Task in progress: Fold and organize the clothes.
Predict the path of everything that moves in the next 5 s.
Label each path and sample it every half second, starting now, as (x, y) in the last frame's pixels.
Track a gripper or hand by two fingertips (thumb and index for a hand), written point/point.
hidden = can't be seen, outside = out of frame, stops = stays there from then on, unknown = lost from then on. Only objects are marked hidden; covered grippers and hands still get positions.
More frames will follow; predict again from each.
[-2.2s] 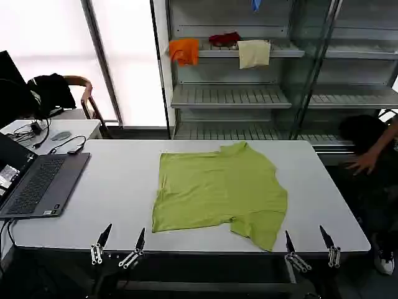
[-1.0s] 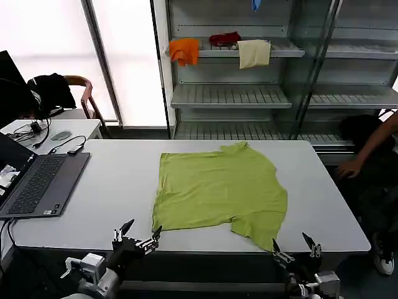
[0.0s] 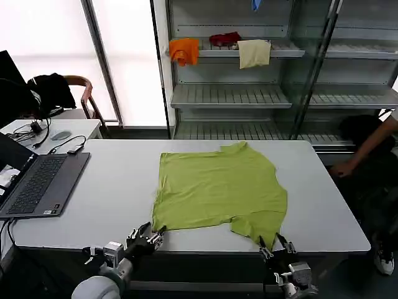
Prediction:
green T-shirt: (222, 191) (222, 191) (222, 187) (223, 182) (220, 176) stops
human hand: (331, 168)/(330, 174) (340, 169)/(339, 175) outside outside outside outside outside outside (386, 191)/(386, 199) (386, 191)/(388, 200) (388, 191)/(390, 200)
robot's left gripper: (157, 226)/(159, 227) (160, 227)/(160, 227) (159, 212)/(159, 212) (164, 192)/(165, 192) (167, 177)/(167, 177) (163, 178)/(164, 178) (164, 182)/(164, 182) (160, 181)/(170, 182) (151, 182)/(171, 184) (151, 191)/(171, 193) (153, 192)/(173, 194)
robot's right gripper: (266, 235)/(267, 235) (265, 234)/(265, 234) (270, 218)/(270, 218) (268, 196)/(268, 196) (267, 178)/(267, 178) (266, 177)/(266, 177) (266, 175)/(266, 175) (256, 176)/(274, 169) (262, 175)/(281, 168) (267, 188)/(287, 182) (268, 198)/(289, 193)

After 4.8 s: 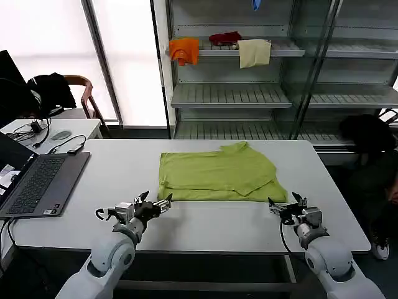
green T-shirt: (221, 175) (221, 175) (221, 175) (221, 175) (219, 176) (216, 182) (211, 195) (208, 206) (208, 211) stops
robot's left gripper: (152, 192)/(171, 194) (157, 192)/(169, 193) (161, 196)/(162, 197) (163, 197)/(163, 197) (160, 196)/(160, 196) (153, 200)/(153, 200) (144, 217)/(144, 217) (136, 234)/(137, 234) (121, 238)/(145, 240) (116, 226)/(143, 229) (134, 196)/(159, 200)
robot's right gripper: (269, 196)/(289, 191) (267, 199)/(287, 195) (268, 200)/(282, 196) (277, 196)/(277, 196) (276, 194)/(276, 194) (277, 197)/(277, 197) (269, 219)/(269, 219) (270, 237)/(270, 237) (262, 248)/(284, 239) (267, 247)/(291, 237) (263, 202)/(285, 193)

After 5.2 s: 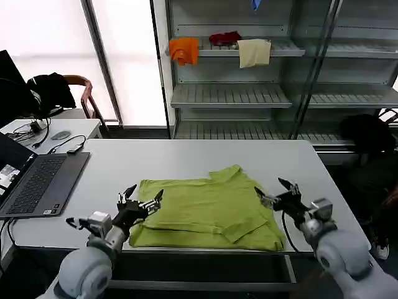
green T-shirt: (208, 213) (208, 213) (207, 213) (207, 212) (207, 210) (206, 210) (206, 211) (205, 214) (206, 221) stops
robot's left gripper: (139, 186)/(162, 190) (132, 174)/(151, 177) (126, 176)/(144, 178) (140, 182)/(141, 182) (142, 183)/(142, 183) (143, 178)/(143, 178) (140, 179)/(140, 179) (137, 189)/(137, 189) (133, 202)/(133, 202) (127, 210)/(141, 212) (122, 208)/(144, 212)
robot's right gripper: (254, 184)/(275, 176) (237, 162)/(254, 156) (228, 165)/(244, 158) (233, 167)/(236, 165) (235, 171)/(235, 171) (235, 163)/(235, 163) (238, 165)/(238, 165) (241, 182)/(241, 182) (244, 202)/(244, 202) (249, 208)/(249, 208) (242, 219)/(261, 208)

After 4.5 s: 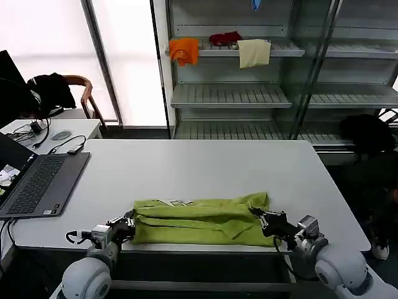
green T-shirt: (207, 222) (207, 222) (208, 222) (208, 222) (208, 222) (208, 222) (208, 222) (181, 217) (154, 212) (160, 213) (171, 216)
robot's left gripper: (127, 210)/(141, 212) (122, 208)/(144, 212) (118, 202)/(142, 206) (125, 211)/(149, 213) (129, 215)/(151, 212) (144, 215)/(144, 215) (146, 213)/(146, 213) (125, 204)/(125, 204) (90, 179)/(90, 179) (161, 193)/(161, 193) (193, 204)/(193, 204)
robot's right gripper: (249, 208)/(249, 208) (242, 219)/(261, 208) (264, 205)/(287, 199) (277, 197)/(302, 192) (297, 199)/(322, 195) (301, 197)/(327, 194) (300, 194)/(326, 191) (297, 189)/(323, 186) (298, 187)/(324, 184) (297, 188)/(323, 184) (294, 187)/(320, 184)

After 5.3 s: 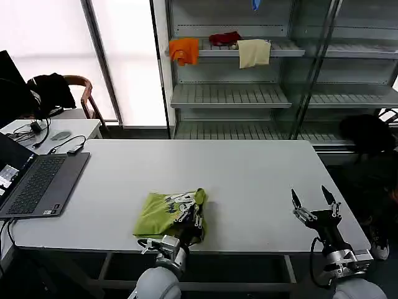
green T-shirt: (172, 217) (176, 217) (176, 217) (176, 217) (176, 217) (175, 216) (172, 215) (112, 189) (112, 197) (152, 201) (167, 204)
robot's left gripper: (189, 203)/(211, 208) (192, 193)/(215, 200) (139, 202)/(161, 205) (131, 210)/(152, 210) (139, 210)/(158, 208) (154, 212)/(154, 212) (151, 206)/(151, 206) (100, 177)/(100, 177) (119, 176)/(119, 176) (178, 199)/(181, 200) (179, 166)/(201, 175)
robot's right gripper: (293, 188)/(319, 184) (291, 187)/(317, 183) (293, 187)/(318, 183) (292, 188)/(317, 184) (291, 188)/(317, 184) (290, 187)/(316, 183) (290, 187)/(316, 183) (287, 183)/(313, 179) (289, 185)/(315, 181) (289, 186)/(315, 182) (277, 184)/(302, 180)

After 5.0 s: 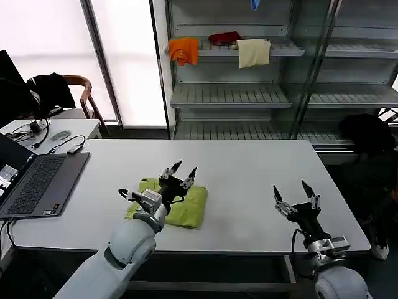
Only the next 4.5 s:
green T-shirt: (167, 204) (167, 204) (167, 204) (167, 203) (171, 202) (190, 199) (210, 198) stops
robot's left gripper: (179, 166)/(201, 175) (161, 165)/(184, 175) (155, 188)/(179, 198) (154, 196)/(178, 206) (157, 199)/(181, 209) (157, 200)/(181, 210) (158, 201)/(182, 211) (149, 201)/(175, 209) (129, 206)/(155, 211) (113, 214)/(140, 217)
robot's right gripper: (277, 184)/(302, 180) (236, 186)/(257, 181) (195, 206)/(215, 201) (199, 205)/(201, 205) (197, 202)/(197, 202) (217, 189)/(217, 189) (238, 189)/(258, 187) (284, 187)/(309, 185) (310, 218)/(340, 217) (312, 225)/(343, 224)

